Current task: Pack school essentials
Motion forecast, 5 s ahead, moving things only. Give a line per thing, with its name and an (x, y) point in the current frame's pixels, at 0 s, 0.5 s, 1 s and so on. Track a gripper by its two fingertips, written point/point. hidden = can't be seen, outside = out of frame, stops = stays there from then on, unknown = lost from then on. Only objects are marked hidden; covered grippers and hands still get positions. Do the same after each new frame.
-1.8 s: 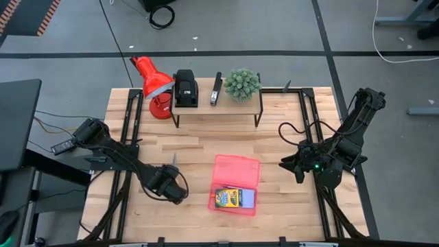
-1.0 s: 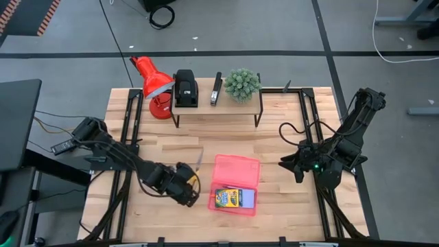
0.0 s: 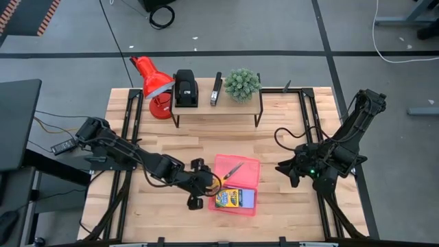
yellow-handled scissors: (225, 178) (231, 184) (234, 188) (233, 193) (233, 193) (234, 200) stops
robot's left gripper: (211, 185)/(211, 189) (221, 191)/(221, 195) (221, 193)/(220, 198) (219, 197)/(218, 202) (219, 198)/(218, 203) (220, 197)/(219, 204) (220, 197)/(219, 204) (226, 203)/(224, 211) (222, 207)/(220, 214) (222, 210)/(222, 213) (219, 208)/(219, 209)

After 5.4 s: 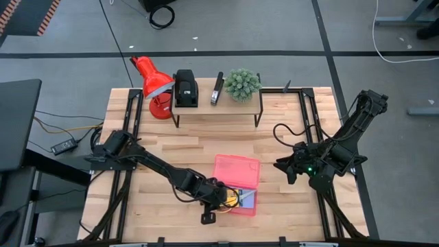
robot's left gripper: (219, 208)/(219, 209) (217, 202)/(217, 202) (217, 203)/(217, 204) (215, 202)/(215, 203) (220, 191)/(220, 192) (228, 179)/(228, 180) (222, 180)/(222, 180) stops
robot's right gripper: (273, 164)/(276, 161) (273, 164)/(276, 161) (273, 164)/(276, 161) (272, 184)/(275, 180) (265, 196)/(265, 196) (260, 192)/(260, 192) (260, 196)/(260, 196) (256, 200)/(256, 200) (260, 196)/(260, 196) (258, 197)/(258, 197) (256, 197)/(256, 197)

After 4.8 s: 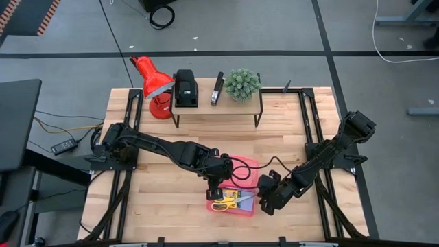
robot's right gripper: (258, 195)/(258, 195) (256, 197)/(256, 197) (257, 196)/(257, 196) (253, 199)/(253, 199) (248, 205)/(248, 205) (247, 204)/(247, 204) (247, 204)/(247, 203) (245, 198)/(245, 198) (245, 199)/(245, 199) (252, 173)/(252, 173) (253, 184)/(253, 184)

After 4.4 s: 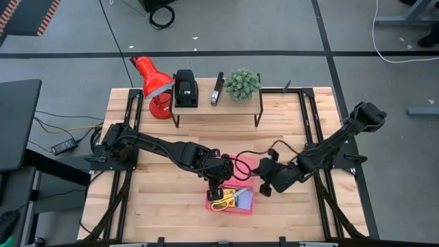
robot's left gripper: (224, 180)/(224, 180) (226, 178)/(227, 179) (227, 177)/(228, 178) (228, 177)/(228, 178) (228, 177)/(228, 178) (228, 178)/(228, 178) (228, 178)/(228, 178) (228, 177)/(228, 178) (225, 181)/(225, 182) (213, 190)/(213, 194) (213, 199)/(213, 200)
robot's right gripper: (252, 172)/(252, 171) (252, 185)/(252, 185) (254, 184)/(254, 184) (257, 190)/(257, 190) (255, 193)/(255, 193) (255, 192)/(255, 192) (253, 193)/(253, 193) (254, 192)/(254, 192) (253, 194)/(253, 194) (255, 197)/(255, 196) (258, 197)/(258, 197)

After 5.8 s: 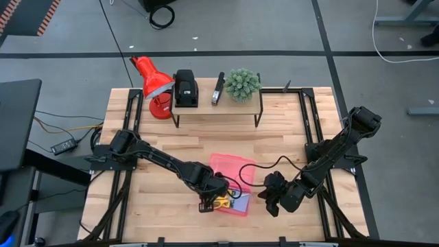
yellow-handled scissors: (226, 198) (223, 198) (219, 197) (218, 197) (220, 198) (225, 199) (230, 200) (234, 200) (238, 200) stops
pink pencil box: (228, 184) (225, 184) (222, 183) (222, 183) (223, 183) (228, 184) (234, 184) (238, 184) (242, 184) stops
yellow crayon box: (221, 198) (216, 196) (211, 195) (211, 195) (214, 195) (220, 197) (227, 198) (231, 198) (234, 198) stops
light blue note pad: (239, 201) (234, 202) (230, 202) (230, 202) (232, 201) (238, 201) (245, 200) (248, 200) (252, 201) stops
robot's left gripper: (210, 194)/(210, 194) (206, 192)/(206, 192) (202, 188)/(202, 188) (199, 182)/(199, 183) (181, 182)/(181, 182) (191, 192)/(192, 192) (206, 196)/(206, 197) (210, 196)/(211, 197) (215, 194)/(215, 194) stops
robot's right gripper: (258, 196)/(259, 196) (259, 196)/(259, 195) (259, 196)/(259, 195) (258, 197)/(258, 196) (259, 198)/(259, 198) (250, 190)/(250, 190) (254, 197)/(253, 197) (256, 194)/(255, 194) (255, 194)/(255, 194) stops

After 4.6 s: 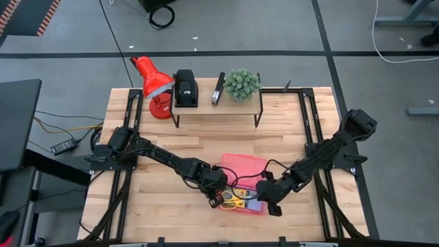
robot's left gripper: (215, 194)/(216, 194) (215, 194)/(215, 195) (215, 194)/(215, 195) (215, 192)/(216, 194) (215, 191)/(216, 194) (225, 203)/(225, 206) (221, 216)/(221, 218) (222, 224)/(221, 226) (222, 223)/(222, 224) (225, 218)/(225, 218) (227, 213)/(227, 213)
robot's right gripper: (258, 200)/(258, 200) (256, 197)/(256, 196) (255, 202)/(255, 202) (266, 169)/(266, 168) (269, 167)/(269, 167) (261, 158)/(263, 152) (257, 154)/(257, 153) (262, 152)/(263, 150) (264, 152)/(264, 152) (262, 156)/(262, 156) (261, 166)/(261, 166)

